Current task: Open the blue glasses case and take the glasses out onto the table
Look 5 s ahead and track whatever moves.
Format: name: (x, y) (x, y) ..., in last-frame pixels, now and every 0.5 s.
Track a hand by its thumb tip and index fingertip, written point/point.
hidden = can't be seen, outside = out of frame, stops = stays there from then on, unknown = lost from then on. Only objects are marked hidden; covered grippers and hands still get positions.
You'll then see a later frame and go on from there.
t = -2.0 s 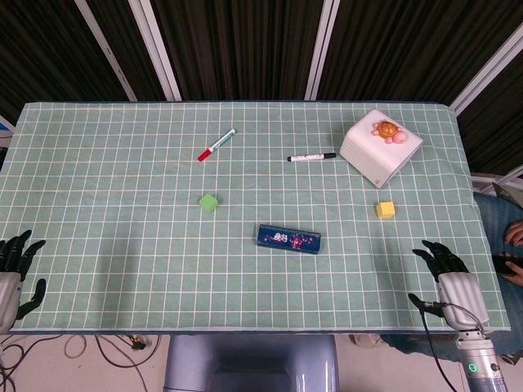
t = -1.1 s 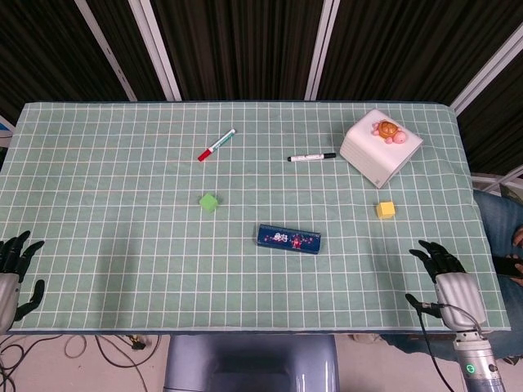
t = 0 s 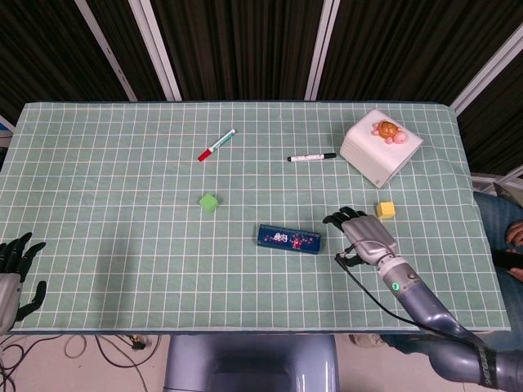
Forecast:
right robot hand: (337, 258)/(324, 221) (299, 247)/(297, 216) (288, 253)/(279, 219) (280, 254)/(272, 221) (278, 257)/(269, 225) (276, 258)/(267, 225) stops

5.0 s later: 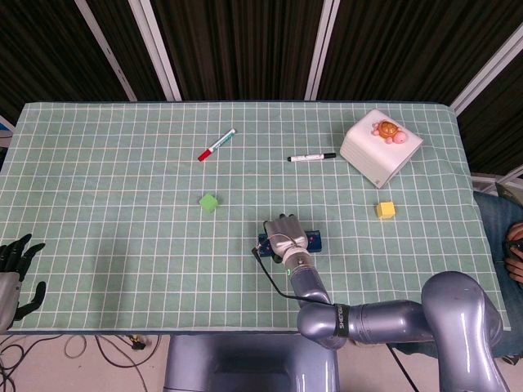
blue glasses case: (290, 243) (292, 243) (294, 247) (298, 243) (301, 241) (300, 241) (300, 239) (299, 239) (299, 237) (297, 232) (297, 231)
right robot hand: (277, 258)/(266, 229) (278, 256)/(266, 229) (278, 256)/(266, 229) (280, 251)/(268, 226) (282, 250)/(271, 226) (280, 249)/(268, 221) (276, 244)/(268, 204) (294, 231)/(290, 189) (314, 227)/(308, 184) (328, 250)/(317, 205) (330, 266)/(315, 214)

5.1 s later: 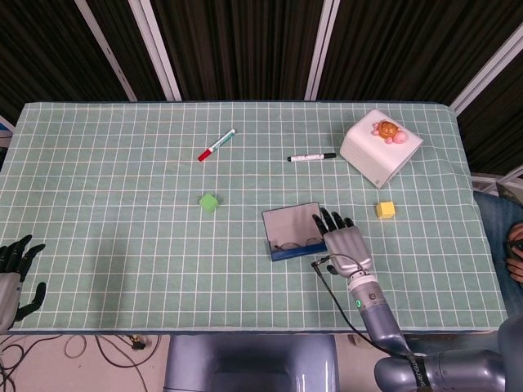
blue glasses case: (297, 231) (297, 231) (295, 231) (290, 229) (280, 226) (273, 226) (267, 227) (262, 228) stops
wire-rimmed glasses: (301, 246) (301, 246) (301, 245) (298, 242) (292, 236) (288, 230) (283, 228) (277, 226) stops
right robot hand: (329, 269)/(314, 216) (328, 254)/(318, 202) (331, 252)/(322, 200) (324, 244)/(317, 192) (313, 231)/(308, 179) (308, 221)/(303, 170) (300, 211)/(297, 161) (287, 204)/(284, 155) (285, 209)/(275, 159) (303, 239)/(284, 191) (316, 267)/(294, 221)

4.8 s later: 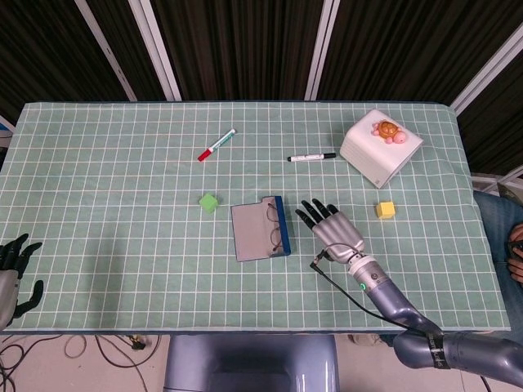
blue glasses case: (261, 229) (261, 229) (261, 229) (261, 229) (261, 229) (261, 229) (261, 232) (265, 237) (271, 240) (277, 239) (280, 239)
right robot hand: (317, 257)/(297, 211) (315, 281)/(291, 237) (309, 285)/(283, 244) (305, 287)/(279, 247) (305, 287)/(280, 247) (304, 287)/(280, 247) (307, 286)/(285, 247) (311, 280)/(293, 244) (315, 271)/(300, 236) (316, 262)/(304, 228) (316, 255)/(305, 222)

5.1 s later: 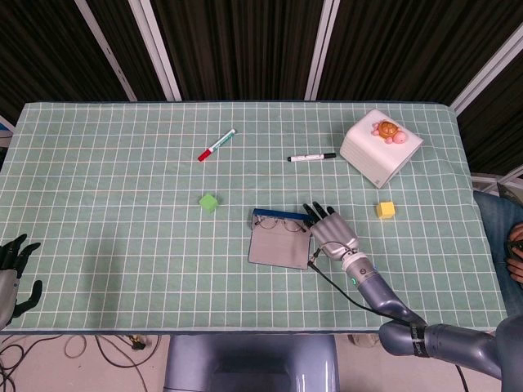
right robot hand: (315, 254)/(305, 221) (315, 248)/(305, 216) (316, 241)/(298, 203) (305, 234)/(288, 196) (290, 226)/(278, 199) (281, 223)/(272, 203) stops

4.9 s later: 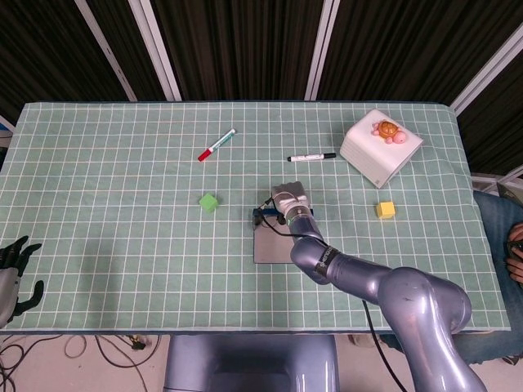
blue glasses case: (284, 236) (283, 235) (279, 234) (277, 230) (277, 219) (278, 214) (279, 211) (278, 209) (289, 193) (318, 189) (337, 197)
wire-rimmed glasses: (281, 221) (281, 220) (280, 218) (277, 214) (275, 204) (277, 201) (277, 203) (279, 243) stops
right robot hand: (281, 220)/(274, 205) (281, 220)/(274, 205) (281, 218)/(273, 203) (278, 215)/(269, 199) (276, 207)/(265, 189) (276, 203)/(265, 184) (275, 201)/(264, 180) (275, 200)/(262, 179) (288, 183)/(276, 161) (318, 179)/(306, 155) (339, 188)/(326, 163)

